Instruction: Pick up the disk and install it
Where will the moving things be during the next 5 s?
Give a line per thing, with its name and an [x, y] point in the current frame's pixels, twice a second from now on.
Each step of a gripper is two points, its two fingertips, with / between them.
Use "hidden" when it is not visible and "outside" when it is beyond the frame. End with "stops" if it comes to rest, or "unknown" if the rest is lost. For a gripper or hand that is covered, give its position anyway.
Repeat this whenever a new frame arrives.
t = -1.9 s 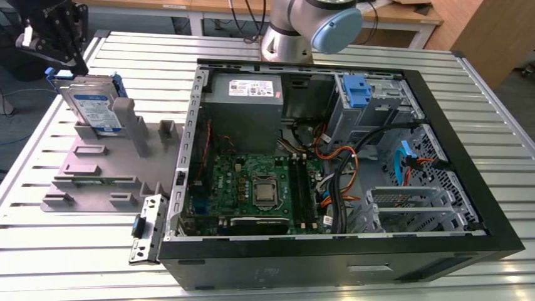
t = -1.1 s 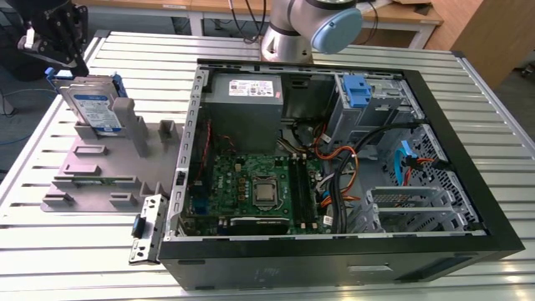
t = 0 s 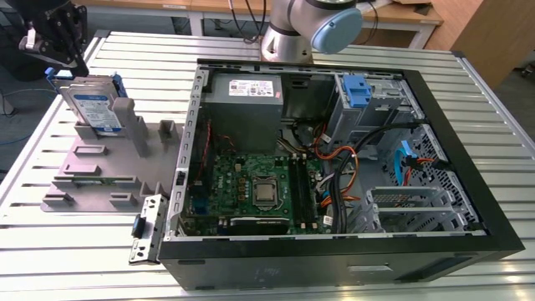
black robot gripper: [81, 77]/[84, 74] [81, 77]/[84, 74] [80, 77]/[84, 74] [80, 77]/[84, 74] [79, 78]/[84, 74] [75, 81]/[85, 69] [74, 83]/[86, 68] [74, 84]/[86, 68] [75, 85]/[87, 69] stops

